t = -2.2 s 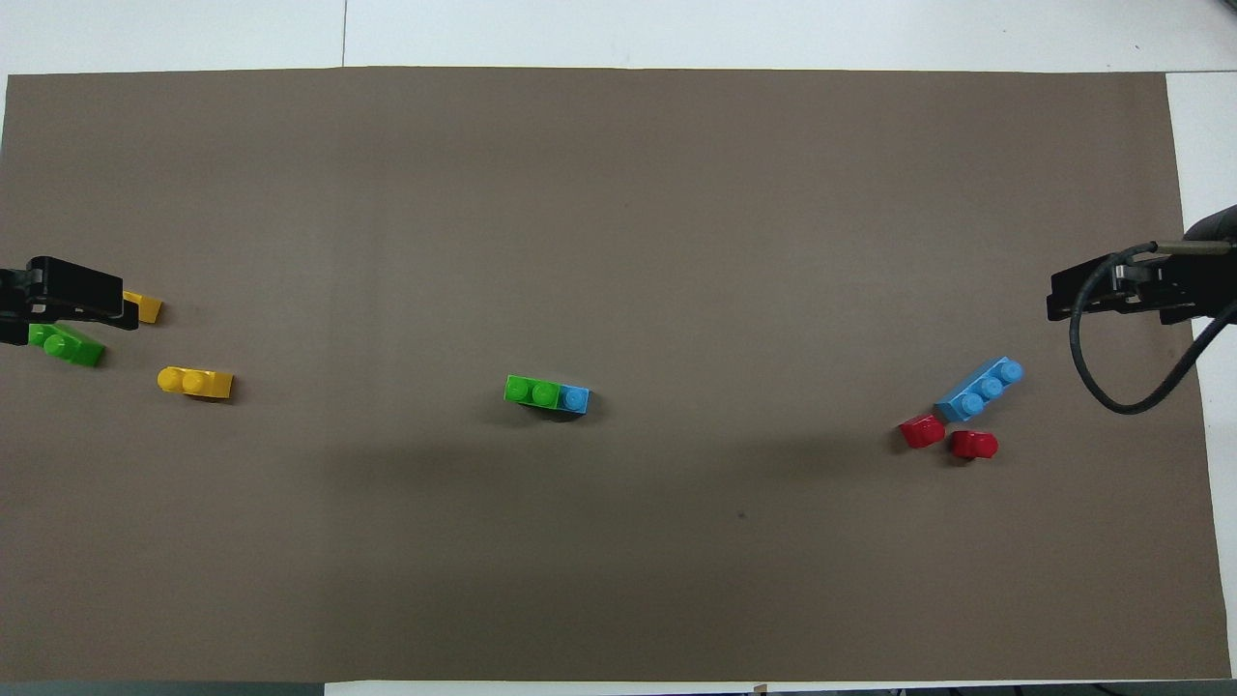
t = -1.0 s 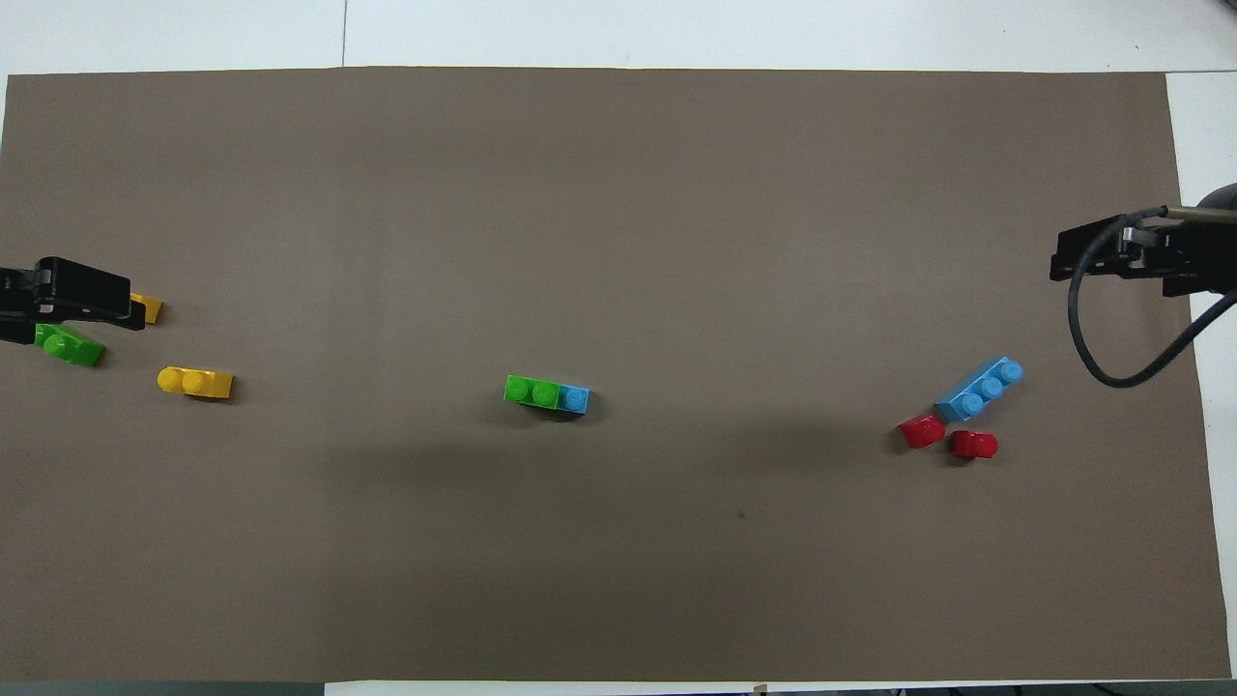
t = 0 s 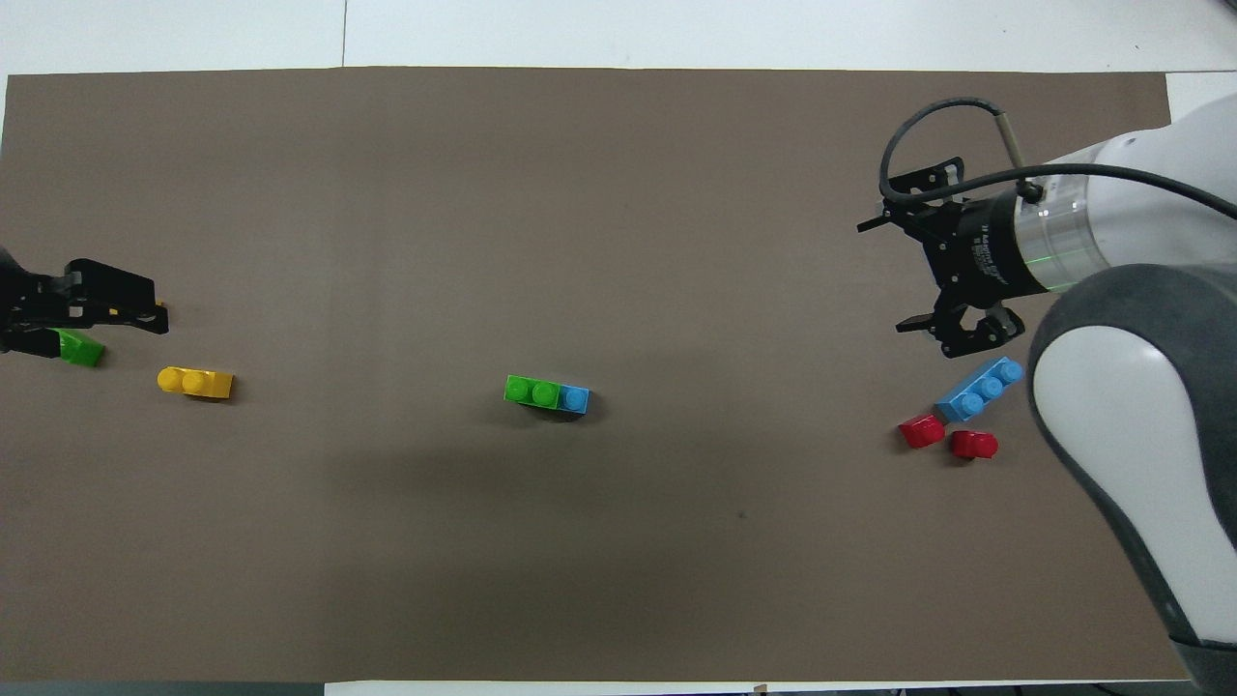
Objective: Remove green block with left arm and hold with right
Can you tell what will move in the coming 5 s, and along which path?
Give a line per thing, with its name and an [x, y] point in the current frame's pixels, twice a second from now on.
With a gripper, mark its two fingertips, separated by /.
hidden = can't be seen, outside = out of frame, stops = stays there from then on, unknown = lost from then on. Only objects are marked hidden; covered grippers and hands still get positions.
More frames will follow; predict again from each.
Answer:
robot's left gripper: [155, 320]/[53, 342] [282, 306]/[203, 373] [365, 306]/[331, 397] [445, 330]/[431, 418] [484, 343]/[475, 425] [499, 356]/[493, 435] [510, 352]/[507, 429] [511, 352]/[510, 426] [510, 353]/[512, 426] [521, 352]/[525, 425] [529, 357]/[532, 429]
robot's right gripper: [902, 320]/[865, 230] [773, 354]/[754, 268] [688, 378]/[683, 298] [628, 391]/[629, 317] [596, 396]/[600, 325] [582, 409]/[584, 339] [569, 419]/[571, 349] [574, 422]/[577, 355] [577, 398]/[579, 372] stops

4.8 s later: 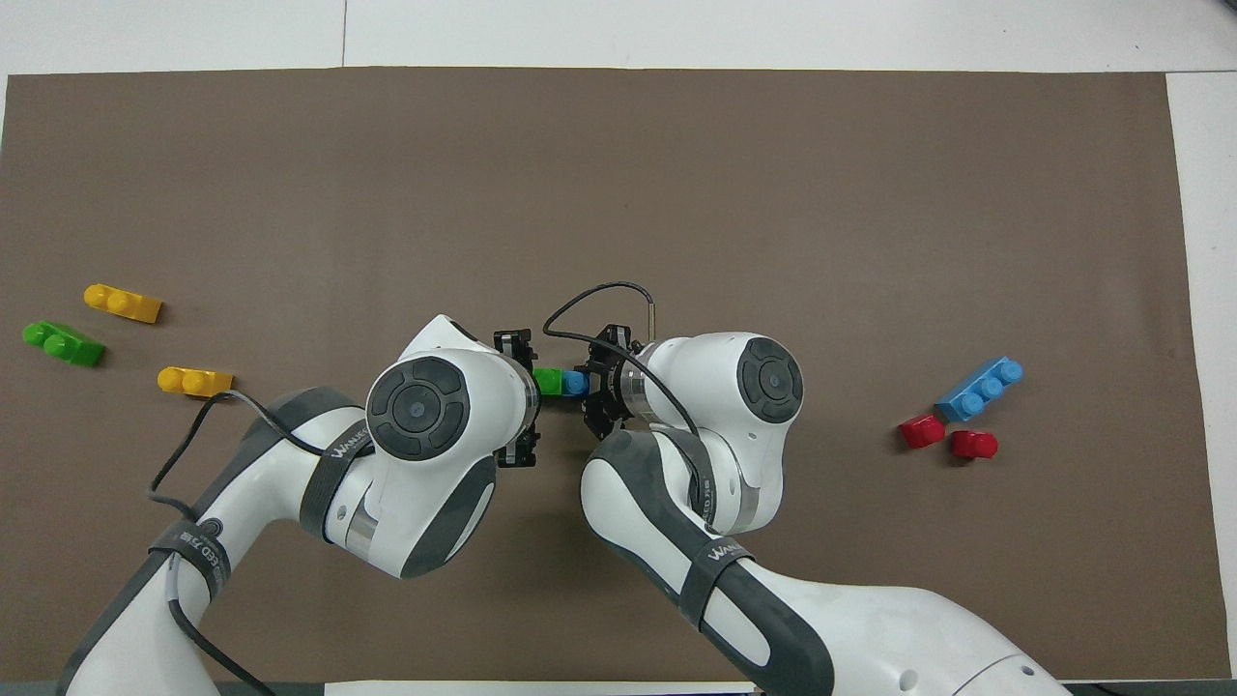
green block: [535, 381] [535, 381] [535, 381] [531, 379] [499, 365] [430, 355] [342, 336] [292, 309] [242, 282] [224, 268] [224, 259]
long blue block: [551, 383] [551, 383] [551, 383] [551, 383] [552, 381] [568, 360] [641, 329] [749, 325] [857, 321] [901, 318] [901, 317]
robot's left gripper: [528, 357]/[531, 429] [529, 356]/[533, 428] [528, 357]/[532, 421] [532, 365]/[534, 391] [516, 351]/[518, 379] [434, 341]/[434, 372] [299, 317]/[290, 346] [207, 294]/[195, 320] [207, 257]/[195, 281] [227, 250]/[215, 272] [223, 240]/[212, 263]
robot's right gripper: [579, 396]/[581, 371] [579, 396]/[581, 371] [579, 396]/[581, 371] [580, 395]/[581, 370] [581, 392]/[582, 368] [588, 386]/[589, 361] [682, 306]/[684, 280] [917, 302]/[910, 276] [936, 322]/[930, 298] [929, 330]/[918, 287] [982, 300]/[946, 232]

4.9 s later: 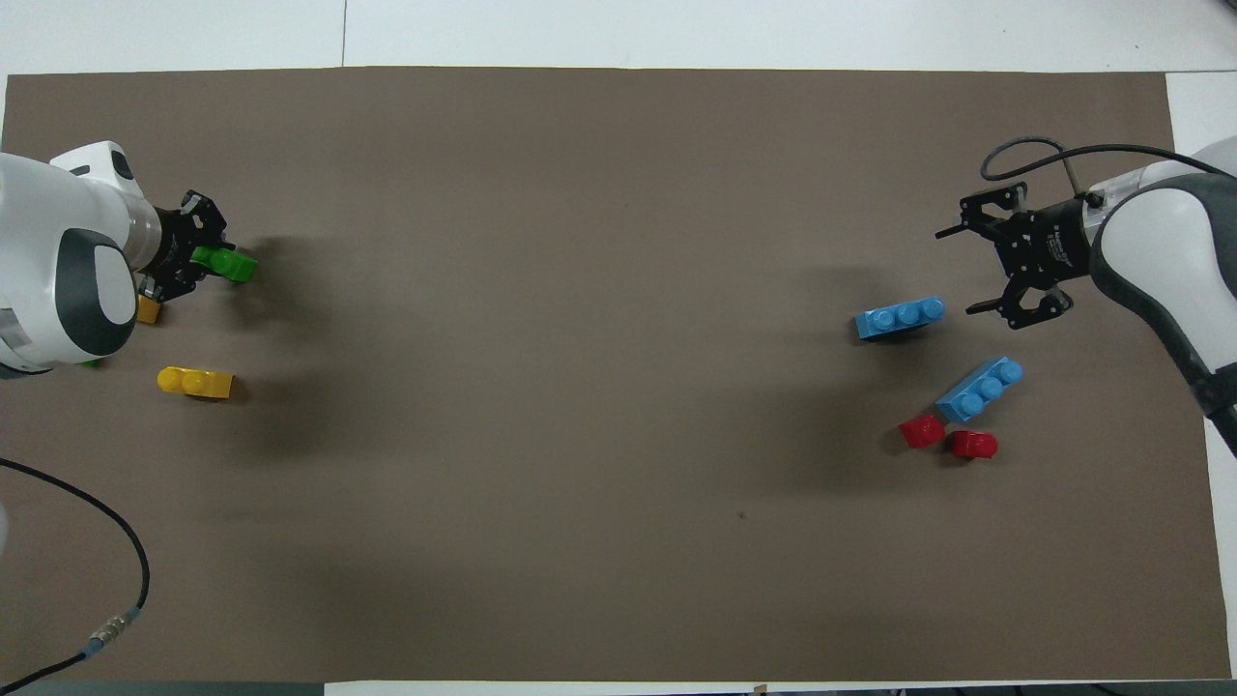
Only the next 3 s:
robot's left gripper: [224, 244]/[213, 266] [231, 220]/[202, 279] [224, 212]/[184, 267] [180, 203]/[116, 251] [165, 218]/[77, 249] [150, 295]/[44, 309] [147, 320]/[40, 332]
robot's right gripper: [968, 306]/[940, 237] [1061, 275]/[982, 232] [1128, 251]/[1027, 235] [1152, 245]/[1050, 231] [1153, 264]/[1050, 251] stops

